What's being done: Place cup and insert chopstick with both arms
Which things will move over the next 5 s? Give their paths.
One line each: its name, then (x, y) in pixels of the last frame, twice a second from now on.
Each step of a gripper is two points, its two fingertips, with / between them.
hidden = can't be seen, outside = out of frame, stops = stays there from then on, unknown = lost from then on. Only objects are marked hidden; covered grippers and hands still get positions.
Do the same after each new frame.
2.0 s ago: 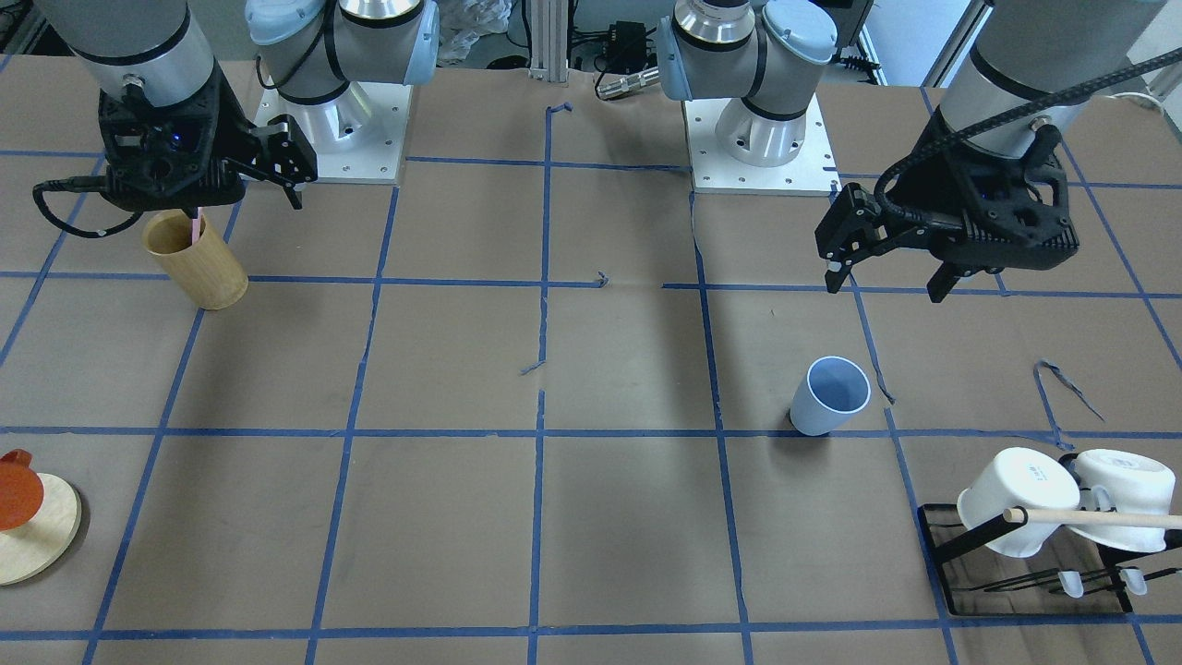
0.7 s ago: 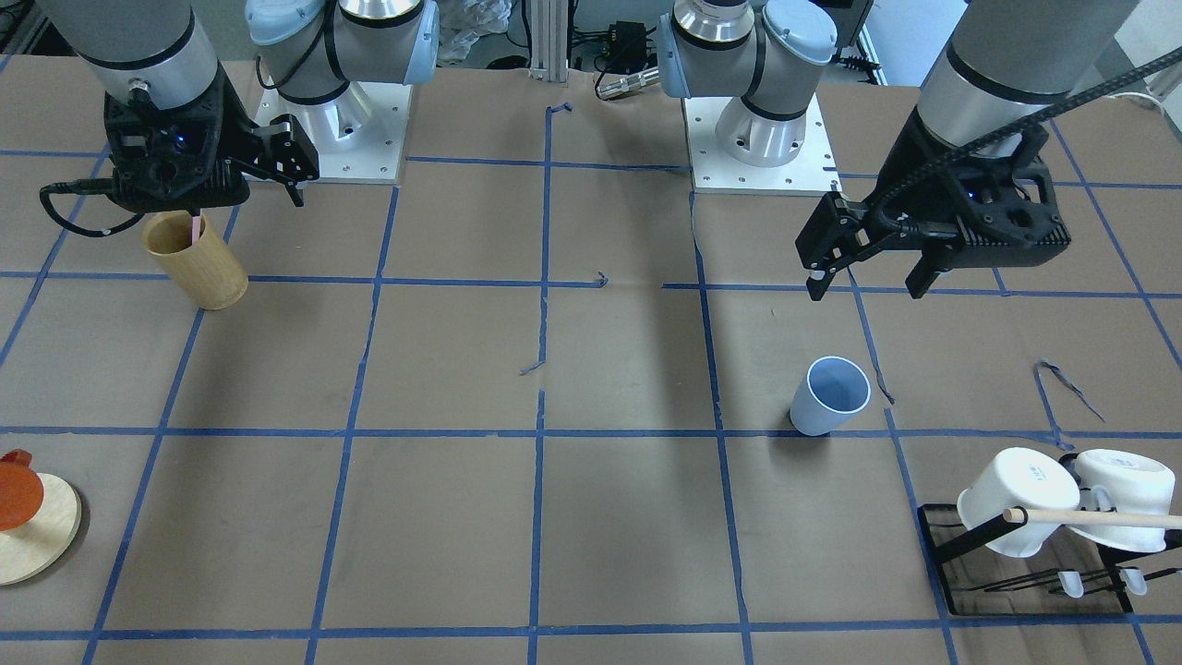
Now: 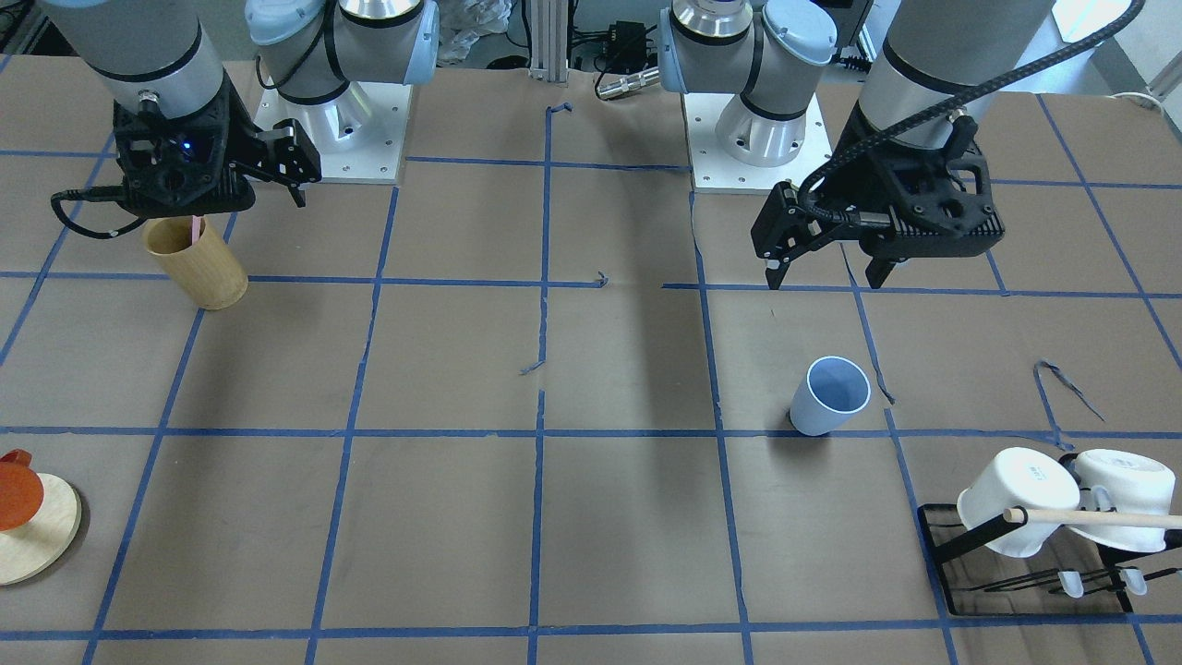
light blue cup: (829, 395) (829, 395) (829, 395) (829, 395) (828, 395) (790, 396) (752, 397) (683, 399) (582, 404) (556, 417) (546, 432)
pink chopstick: (198, 246) (198, 246) (198, 246) (198, 246) (198, 246) (198, 246) (198, 246) (198, 248) (199, 252) (183, 233) (162, 209)
robot's left gripper: (865, 281)/(774, 283) (892, 295)/(802, 293) (939, 356)/(867, 356) (918, 380)/(852, 380) (899, 387)/(841, 388) (864, 392)/(849, 392) (821, 396)/(818, 396) (684, 391)/(680, 391) (593, 397)/(589, 398) (581, 418)/(577, 419) (579, 421)/(574, 422)
robot's right gripper: (299, 203)/(207, 211) (265, 210)/(169, 212) (166, 214)/(73, 202) (172, 222)/(95, 205) (207, 235)/(140, 209) (229, 242)/(182, 212) (225, 226)/(195, 205) (213, 220)/(206, 215) (206, 216)/(199, 210) (175, 183)/(168, 177) (155, 142)/(148, 136)

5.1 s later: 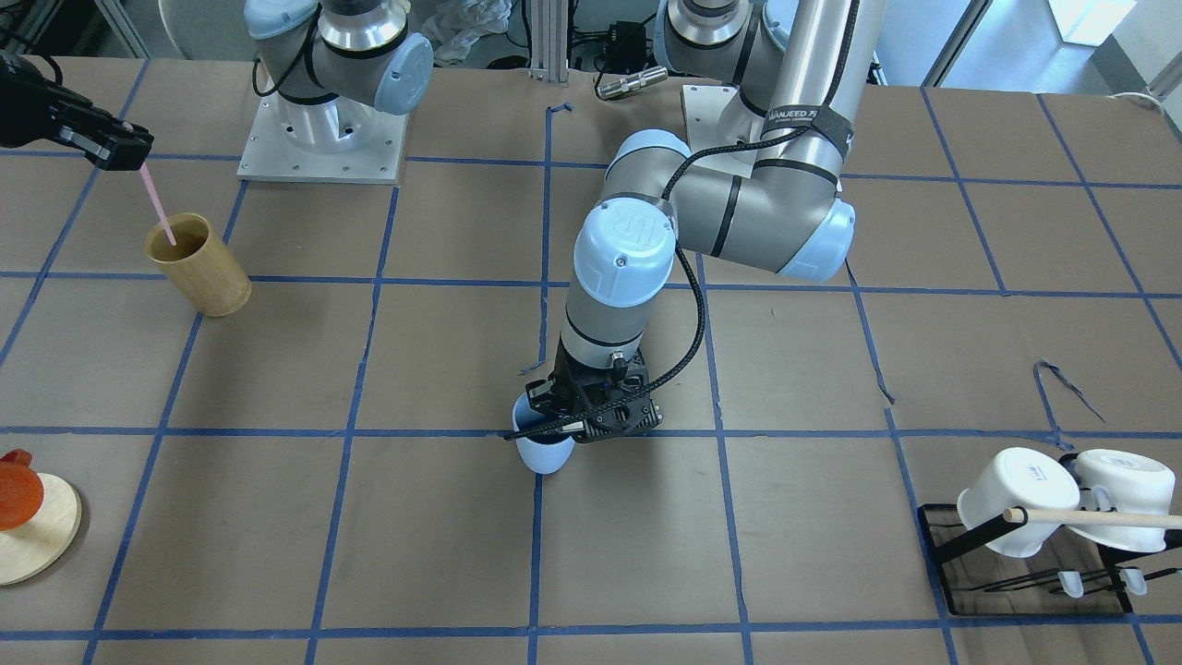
pink chopstick: (159, 205) (265, 255) (371, 305) (476, 355) (520, 380) (539, 390) (535, 397) (523, 425) (515, 441) stops
robot's left gripper: (581, 420)/(571, 423) (639, 409)/(567, 420) (835, 378)/(745, 380) (940, 327)/(844, 328) (945, 325)/(849, 322) (937, 321)/(842, 318) (930, 318)/(836, 316) (921, 309)/(830, 318) (872, 297)/(782, 308) (864, 292)/(774, 302) (863, 293)/(773, 303)
robot's right gripper: (157, 141)/(150, 134) (207, 148)/(200, 141) (321, 200)/(314, 193) (478, 290)/(472, 282) (555, 344)/(549, 336) (551, 348)/(546, 339) (554, 356)/(543, 338) (531, 377)/(493, 318) (379, 323)/(303, 291) (247, 267)/(148, 264) (257, 219)/(158, 225)

